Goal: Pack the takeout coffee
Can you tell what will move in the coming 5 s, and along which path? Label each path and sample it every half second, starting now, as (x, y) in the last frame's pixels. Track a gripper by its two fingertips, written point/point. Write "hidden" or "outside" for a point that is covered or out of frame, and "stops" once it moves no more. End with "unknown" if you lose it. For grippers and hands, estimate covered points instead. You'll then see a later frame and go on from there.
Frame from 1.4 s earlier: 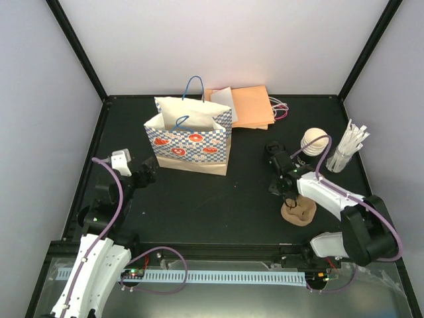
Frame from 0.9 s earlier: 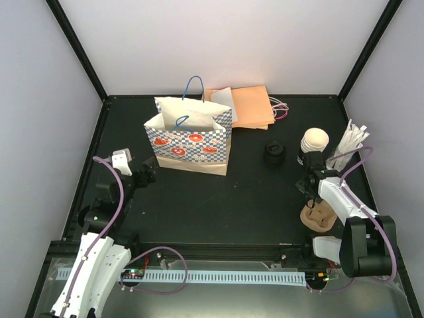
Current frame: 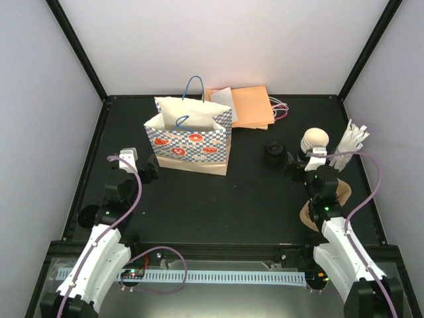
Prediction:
stack of paper cups: (313, 146) (313, 145) (313, 141) (312, 143) (312, 145) (311, 147) (313, 148) (315, 148) (311, 142) (307, 137) (307, 135)
robot's left gripper: (128, 157)/(154, 156) (124, 157)/(150, 154) (120, 155)/(145, 152) (119, 153)/(145, 150) (117, 153)/(142, 148) (116, 155)/(140, 147) stops
robot's right gripper: (287, 154)/(312, 153) (289, 151)/(314, 151) (291, 146)/(315, 145) (290, 142)/(315, 140) (292, 142)/(318, 141) (297, 130)/(323, 138) (304, 141)/(316, 144) (305, 141)/(311, 142) (304, 132)/(306, 133) (298, 124)/(302, 125) (289, 116)/(302, 117)

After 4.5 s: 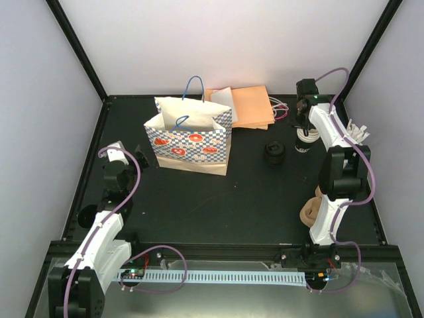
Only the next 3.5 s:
robot's left gripper: (115, 155)/(139, 146) (115, 154)/(139, 145) (117, 153)/(141, 145) (123, 152)/(147, 148) (126, 150)/(150, 148) (127, 145)/(151, 144) (128, 142)/(152, 142) (130, 141)/(155, 142)
robot's right gripper: (297, 124)/(302, 125) (288, 115)/(301, 116) (290, 123)/(318, 125) (287, 160)/(313, 158) (291, 147)/(316, 146) stops

